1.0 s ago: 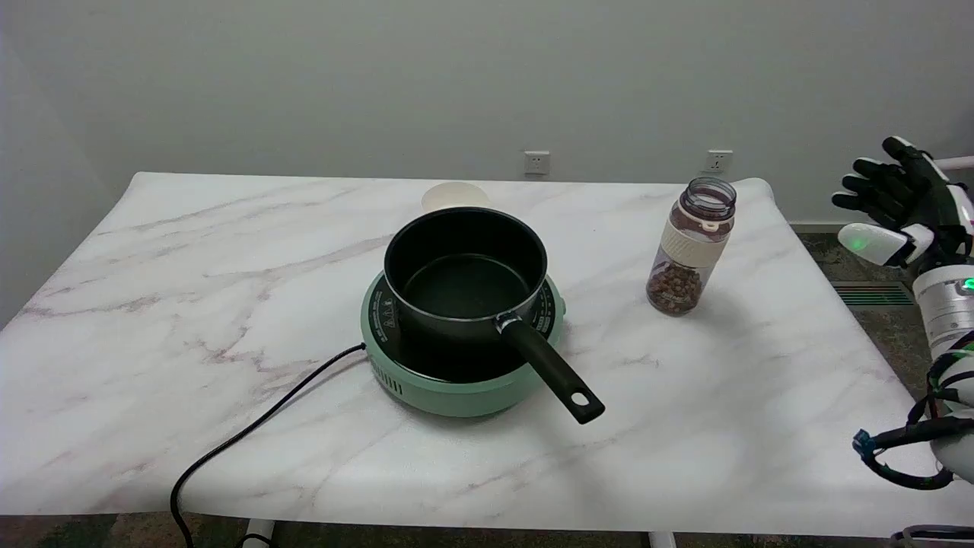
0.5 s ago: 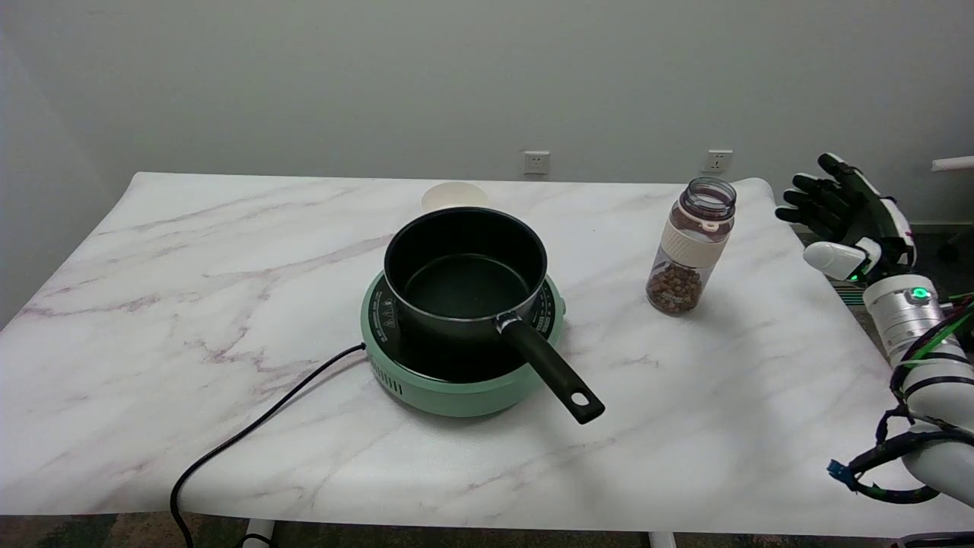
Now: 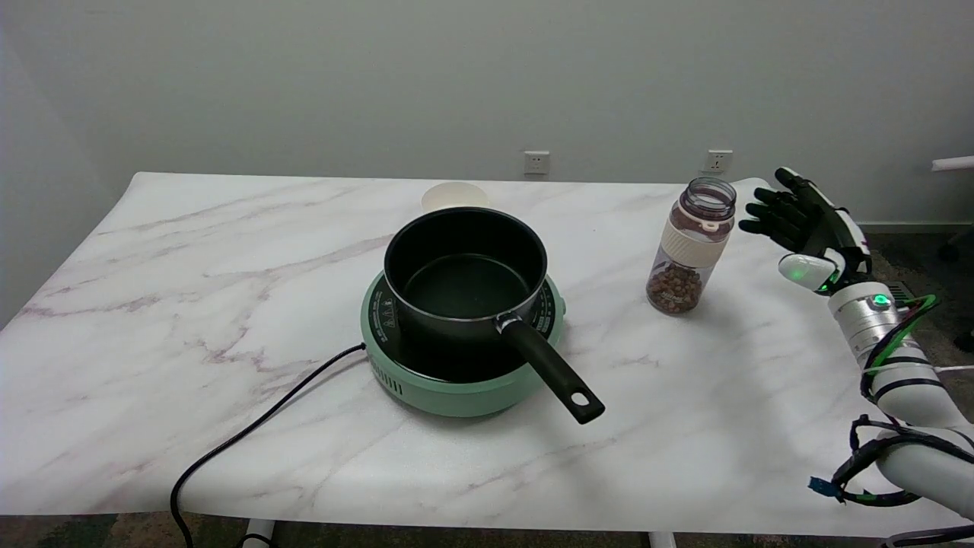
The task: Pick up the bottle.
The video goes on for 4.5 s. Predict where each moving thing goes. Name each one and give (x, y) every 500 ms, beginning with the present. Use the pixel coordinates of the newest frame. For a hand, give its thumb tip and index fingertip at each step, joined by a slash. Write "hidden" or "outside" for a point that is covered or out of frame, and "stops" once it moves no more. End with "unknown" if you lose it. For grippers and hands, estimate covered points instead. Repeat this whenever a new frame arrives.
clear bottle with brown contents: (691, 247) (691, 247) (691, 247) (689, 246) (686, 245) (687, 244) (694, 236) (685, 200) (676, 165) (671, 143)
robot hand: (781, 263)/(778, 172) (761, 271)/(752, 180) (730, 270)/(719, 182) (698, 268)/(687, 190) (667, 262)/(662, 200) (653, 244)/(665, 199) (655, 236)/(670, 198) (645, 206)/(657, 162) (635, 175)/(644, 127) (629, 157)/(636, 105)

